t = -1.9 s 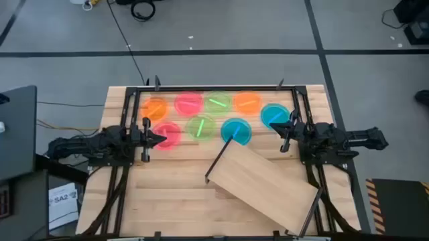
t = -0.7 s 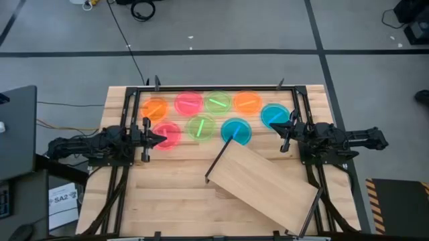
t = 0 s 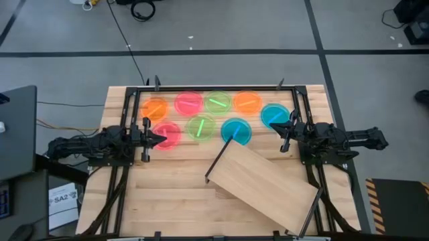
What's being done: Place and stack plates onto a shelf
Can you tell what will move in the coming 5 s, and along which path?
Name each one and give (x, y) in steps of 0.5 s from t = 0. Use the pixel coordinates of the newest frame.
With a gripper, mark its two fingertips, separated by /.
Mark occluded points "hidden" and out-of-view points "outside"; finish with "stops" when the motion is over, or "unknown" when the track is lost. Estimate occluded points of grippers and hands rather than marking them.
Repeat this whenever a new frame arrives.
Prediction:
robot's right gripper: (269, 124)/(269, 123) (270, 123)/(270, 122) (280, 111)/(282, 106) (285, 106)/(287, 100) (284, 95)/(290, 90) (280, 96)/(287, 93) (276, 98)/(283, 96) (279, 102)/(286, 100) (286, 113)/(293, 113) (291, 130)/(298, 129) (287, 128)/(294, 128)

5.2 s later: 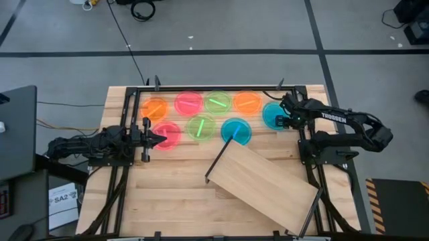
blue plastic plate: (277, 115) (278, 114) (278, 114) (277, 114) (276, 115) (275, 116) (273, 115) (273, 113) (273, 108) (268, 104) (265, 110)
robot's right gripper: (286, 128)/(292, 129) (284, 127)/(290, 128) (287, 122)/(293, 124) (284, 121)/(290, 123) (287, 122)/(290, 123) (287, 121)/(287, 121) (287, 120)/(287, 120) (287, 116)/(287, 116) (288, 112)/(288, 112) (281, 106)/(281, 106) (271, 108)/(271, 108)

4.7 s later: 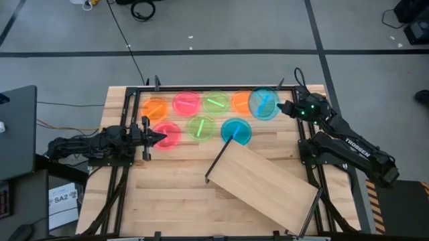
blue plastic plate: (264, 103) (265, 114) (265, 126) (259, 144) (253, 161) (248, 172) stops
robot's right gripper: (277, 105)/(277, 105) (270, 111)/(270, 111) (273, 119)/(273, 119) (267, 138)/(267, 138) (260, 155)/(260, 155) (256, 160)/(256, 160) (254, 157)/(254, 157) (254, 157)/(254, 156) (254, 157)/(255, 156) stops

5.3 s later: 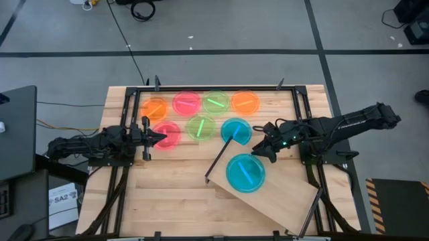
robot's right gripper: (251, 152)/(252, 148) (245, 137)/(246, 134) (246, 125)/(248, 123) (258, 122)/(262, 120) (261, 125)/(266, 125) (254, 127)/(259, 127) (251, 131)/(256, 131) (246, 131)/(251, 131) stops

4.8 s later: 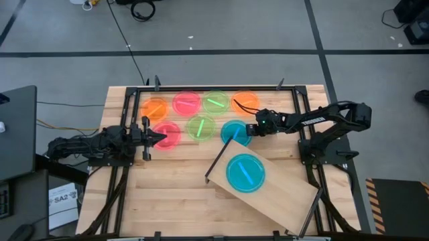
blue plastic plate: (236, 134) (237, 123) (238, 111) (244, 111) (252, 131) (269, 149) (280, 164) (283, 182) (284, 191) (285, 195) (286, 197)
robot's right gripper: (249, 132)/(249, 132) (249, 129)/(249, 129) (252, 111)/(252, 111) (256, 107)/(256, 107) (259, 128)/(259, 128) (278, 142)/(278, 142) (290, 148)/(290, 148) (289, 166)/(289, 166) (289, 174)/(289, 174) (290, 177)/(290, 177) (291, 179)/(291, 178)

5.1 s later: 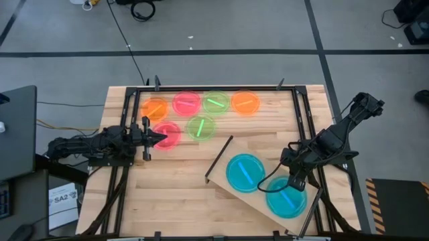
robot's left gripper: (167, 136)/(167, 137) (167, 136)/(167, 137) (167, 136)/(167, 137) (165, 130)/(165, 132) (167, 121)/(169, 126) (177, 114)/(179, 119) (174, 116)/(175, 121) (171, 120)/(171, 125) (171, 120)/(171, 125) (169, 122)/(169, 125) (169, 123)/(169, 123)
robot's right gripper: (291, 179)/(292, 177) (290, 180)/(292, 176) (291, 180)/(294, 173) (288, 173)/(290, 165) (278, 148)/(280, 141) (267, 140)/(269, 133) stops

